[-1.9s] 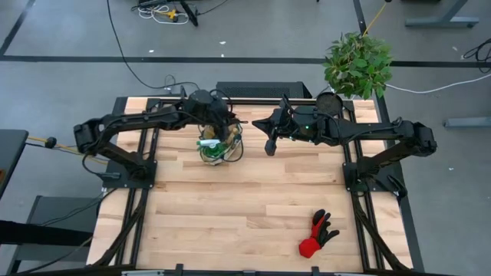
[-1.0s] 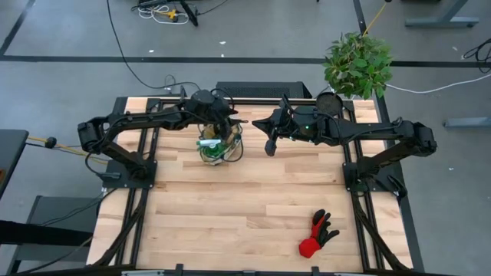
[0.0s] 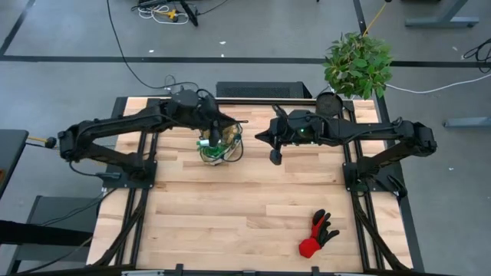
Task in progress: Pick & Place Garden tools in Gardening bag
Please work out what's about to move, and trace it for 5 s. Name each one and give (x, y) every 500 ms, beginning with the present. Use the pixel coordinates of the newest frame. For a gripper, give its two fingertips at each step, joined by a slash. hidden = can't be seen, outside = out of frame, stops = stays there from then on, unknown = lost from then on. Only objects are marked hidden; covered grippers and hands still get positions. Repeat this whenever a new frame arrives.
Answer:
robot's left gripper: (235, 121)/(235, 123) (223, 122)/(223, 123) (210, 123)/(210, 124) stops
robot's right gripper: (255, 136)/(255, 136) (254, 153)/(254, 153) (272, 159)/(272, 159) (287, 174)/(287, 174) (292, 181)/(291, 176) (305, 199)/(297, 187) (323, 219)/(313, 209) (327, 225)/(316, 216) (326, 226)/(316, 217) (327, 228)/(317, 219) (323, 227)/(320, 224)

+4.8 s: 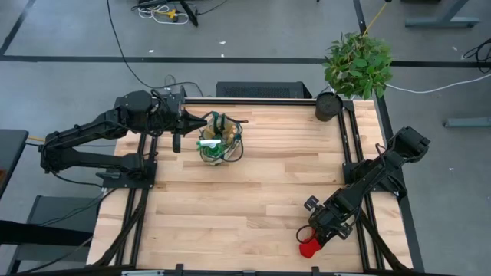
red and black glove: (318, 235) (310, 228) (302, 221) (293, 210) (278, 183) (270, 163) (265, 144) (260, 126) (261, 115) (262, 114) (262, 119)
robot's left gripper: (207, 122)/(207, 123) (207, 122)/(207, 123) (207, 122)/(207, 123) (207, 122)/(207, 124) (207, 122)/(207, 124) (207, 121)/(207, 123) (211, 119)/(211, 121) (221, 116)/(221, 128) (235, 127)/(234, 142) (245, 131)/(243, 141) (253, 129)/(251, 138)
robot's right gripper: (325, 227)/(319, 222) (322, 226)/(322, 225) (310, 223)/(310, 222) (302, 203)/(301, 202) (287, 177)/(287, 177) (273, 150)/(273, 150) (266, 136)/(266, 136) (265, 132)/(266, 132) (267, 126)/(267, 126) (267, 130)/(268, 130) (269, 133)/(269, 133)

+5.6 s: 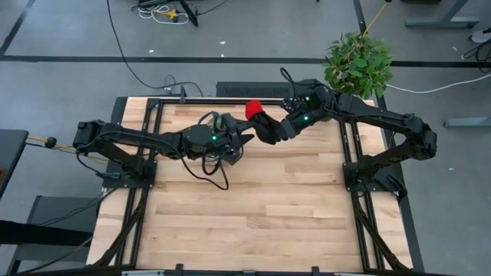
red and black glove: (262, 123) (259, 123) (259, 127) (259, 129) (259, 131) (259, 132) (259, 132) (257, 133) (250, 129) (241, 123) (233, 121)
robot's left gripper: (255, 123)/(254, 135) (256, 124)/(254, 134) (259, 125)/(257, 136) (262, 126)/(260, 135) (262, 128)/(261, 132) (261, 130)/(261, 131) (260, 131)/(260, 132) (258, 132)/(258, 133) (247, 117)/(248, 118) (235, 111)/(236, 113) (233, 118)/(233, 120)
robot's right gripper: (269, 138)/(269, 137) (266, 135)/(266, 135) (264, 138)/(264, 138) (264, 139)/(264, 139) (264, 139)/(264, 139) (264, 139)/(265, 139) (265, 137)/(267, 137) (275, 126)/(277, 124) (279, 121)/(280, 118) (277, 115)/(278, 111) (277, 111)/(277, 108)

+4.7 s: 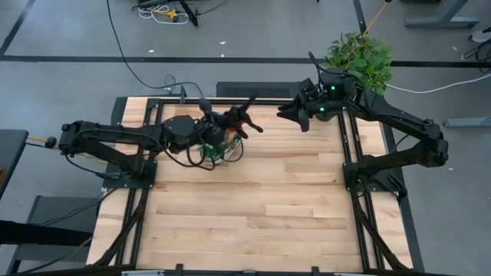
red and black glove: (238, 121) (228, 120) (214, 116) (212, 114) (219, 113) (226, 117) (228, 121) (227, 123) (229, 124) stops
robot's left gripper: (235, 116)/(236, 118) (227, 116)/(227, 117) (210, 111)/(211, 113) (208, 111)/(209, 113) (216, 109)/(217, 111) (225, 112)/(225, 114) (227, 117)/(227, 118) (225, 119)/(225, 122) (224, 115)/(225, 126) stops
robot's right gripper: (277, 114)/(278, 109) (275, 110)/(275, 110) (274, 111)/(274, 111) (289, 119)/(289, 119) (297, 120)/(297, 120) stops

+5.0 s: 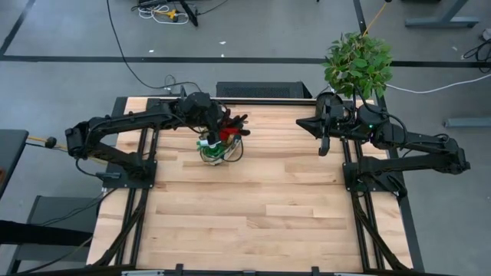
robot's left gripper: (224, 113)/(227, 126) (227, 106)/(231, 120) (231, 112)/(233, 118) (234, 119)/(234, 119) (227, 116)/(227, 116) (227, 115)/(227, 116) (227, 115)/(227, 115) (225, 112)/(225, 113) (219, 105)/(219, 106) stops
robot's right gripper: (296, 122)/(296, 122) (296, 122)/(296, 122) (296, 122)/(296, 122) (296, 126)/(296, 126) (302, 139)/(302, 139) (311, 147)/(311, 147) (311, 154)/(311, 154) (308, 161)/(308, 161) stops

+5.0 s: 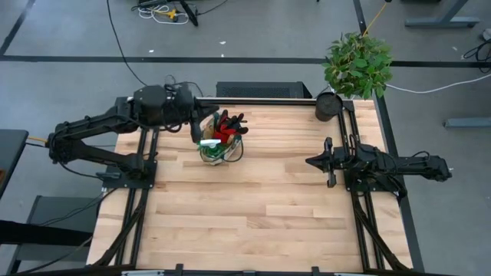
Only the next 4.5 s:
robot's left gripper: (218, 108)/(219, 108) (222, 124)/(222, 124) (220, 153)/(220, 153) (201, 155)/(201, 155) (194, 165)/(193, 165) stops

